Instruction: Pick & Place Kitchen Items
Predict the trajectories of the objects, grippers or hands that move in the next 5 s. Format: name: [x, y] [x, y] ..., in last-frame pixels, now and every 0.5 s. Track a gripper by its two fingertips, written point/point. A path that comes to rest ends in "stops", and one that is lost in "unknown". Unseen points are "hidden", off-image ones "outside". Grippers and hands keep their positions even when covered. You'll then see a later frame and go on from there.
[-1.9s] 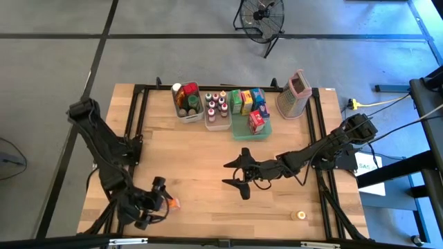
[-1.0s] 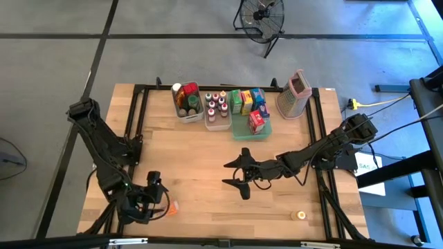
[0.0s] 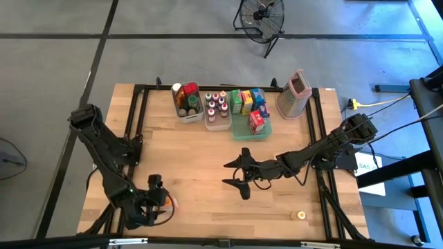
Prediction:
orange box: [170, 204] [170, 204] [170, 204] [179, 197] [191, 187] [201, 179] [211, 170] [214, 168] [214, 169] [224, 164] [235, 152]
robot's left gripper: [168, 193]/[166, 211] [169, 194]/[166, 211] [169, 199]/[167, 209] [178, 197]/[176, 204] [197, 179]/[196, 185] [208, 171]/[207, 177] [212, 167]/[211, 173] [212, 168]/[211, 174] [213, 167]/[211, 174] [215, 165]/[212, 178] [212, 162]/[209, 174]
robot's right gripper: [222, 181]/[224, 167] [222, 181]/[224, 167] [224, 189]/[223, 174] [220, 190]/[220, 173] [216, 192]/[216, 175] [214, 183]/[214, 166] [212, 174]/[213, 158] [211, 175]/[211, 162] [211, 172]/[211, 165] [213, 172]/[213, 165] [237, 156]/[239, 150]

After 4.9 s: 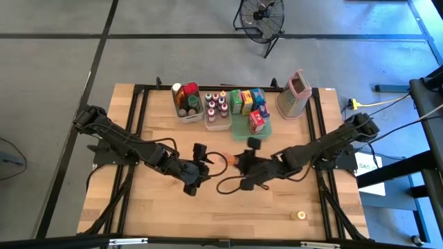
orange box: [233, 160] [247, 123] [244, 114] [242, 112] [242, 115] [245, 122] hidden [246, 125] stops
robot's left gripper: [214, 164]/[211, 177] [204, 149]/[203, 161] [197, 149]/[196, 160] [196, 156]/[195, 168] [194, 162]/[193, 174] [194, 163]/[192, 175] [193, 162]/[192, 174] [195, 162]/[194, 175] [204, 164]/[202, 176] [212, 168]/[210, 181] [213, 171]/[211, 184]
robot's right gripper: [232, 163]/[233, 157] [246, 128]/[251, 124] [244, 116]/[249, 114] [242, 113]/[247, 111] [238, 113]/[246, 109] [236, 114]/[245, 109] [230, 144]/[236, 134] [275, 183]/[283, 174] [301, 208]/[311, 201] [303, 218]/[313, 211] [299, 221]/[309, 214]

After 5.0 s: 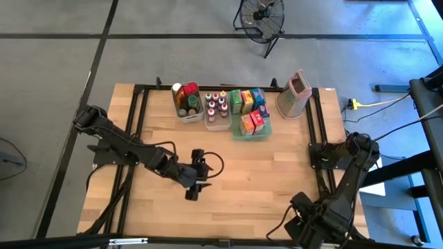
robot's left gripper: [213, 171]/[211, 184] [213, 176]/[211, 189] [213, 185]/[210, 198] [212, 189]/[209, 202] [213, 189]/[209, 202] [213, 189]/[209, 202] [213, 189]/[209, 202] [201, 204]/[194, 216] [191, 193]/[186, 206] [187, 185]/[182, 198] [187, 183]/[182, 195]
robot's right gripper: [299, 221]/[309, 214] [300, 219]/[309, 212] [299, 220]/[308, 213] [298, 220]/[307, 213] [296, 219]/[305, 213] [294, 220]/[302, 213] [292, 219]/[298, 214] [260, 205]/[264, 199] [231, 160]/[233, 153] [225, 124]/[227, 118] [224, 122]/[226, 117]

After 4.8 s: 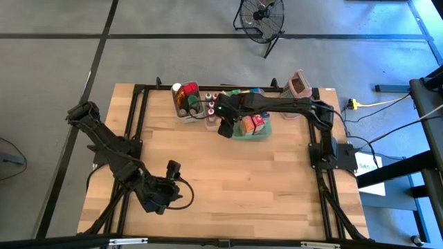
robot's left gripper: [187, 183]/[182, 196] [187, 183]/[183, 196] [187, 183]/[183, 196] [186, 184]/[182, 197] [188, 183]/[183, 195] [187, 173]/[186, 177] [177, 153]/[177, 153] stops
robot's right gripper: [223, 123]/[225, 117] [225, 124]/[227, 118] [225, 124]/[228, 116] [231, 128]/[234, 118] [235, 138]/[237, 131] [263, 150]/[263, 150] [294, 143]/[294, 143] [285, 157]/[285, 157] [280, 159]/[280, 159] [277, 163]/[277, 163] [276, 161]/[276, 161]

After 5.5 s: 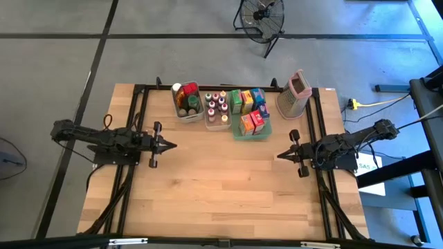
robot's right gripper: [277, 157]/[277, 157] [277, 161]/[277, 161] [277, 161]/[277, 161] [277, 161]/[277, 161] [277, 161]/[277, 161] [276, 160]/[276, 160] [277, 161]/[277, 161] [279, 160]/[279, 160] [281, 155]/[281, 155] [279, 145]/[279, 145] [279, 145]/[279, 145]

